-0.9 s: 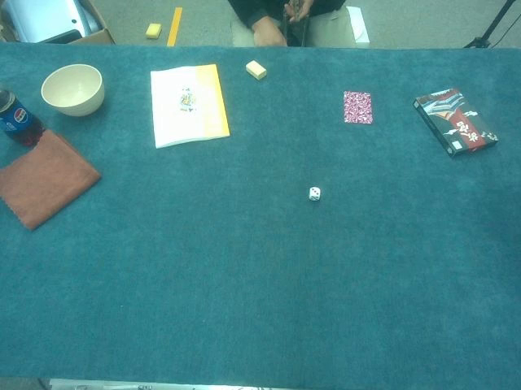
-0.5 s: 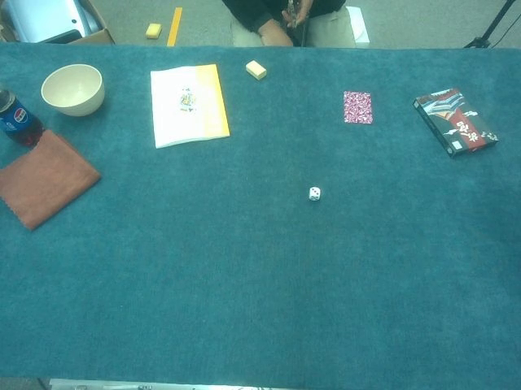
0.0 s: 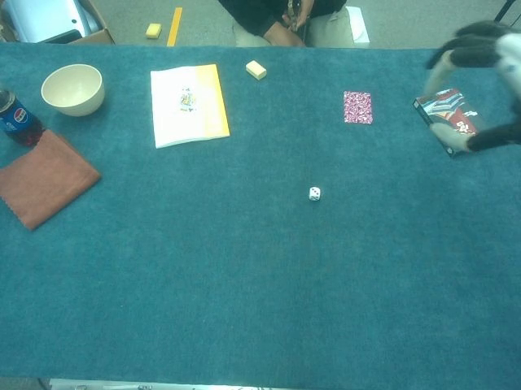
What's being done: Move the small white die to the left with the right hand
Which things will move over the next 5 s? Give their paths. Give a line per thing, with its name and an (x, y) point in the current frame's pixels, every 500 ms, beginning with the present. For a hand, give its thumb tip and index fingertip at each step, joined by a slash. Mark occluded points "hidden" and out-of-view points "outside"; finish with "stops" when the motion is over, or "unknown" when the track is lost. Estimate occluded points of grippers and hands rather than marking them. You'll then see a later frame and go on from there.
small white die: (314, 193) (314, 193) (314, 193) (314, 193) (314, 193) (314, 193) (313, 193) (321, 162) (276, 136) (206, 206) (185, 235)
white robot hand: (431, 127)/(427, 94) (358, 151)/(350, 123) (322, 177)/(313, 153) (322, 195)/(313, 174) (322, 201)/(314, 182) (317, 202)/(312, 186) (314, 199)/(310, 187) (322, 169)/(318, 155) (295, 129)/(289, 104) (313, 124)/(295, 71) (369, 131)/(353, 80)

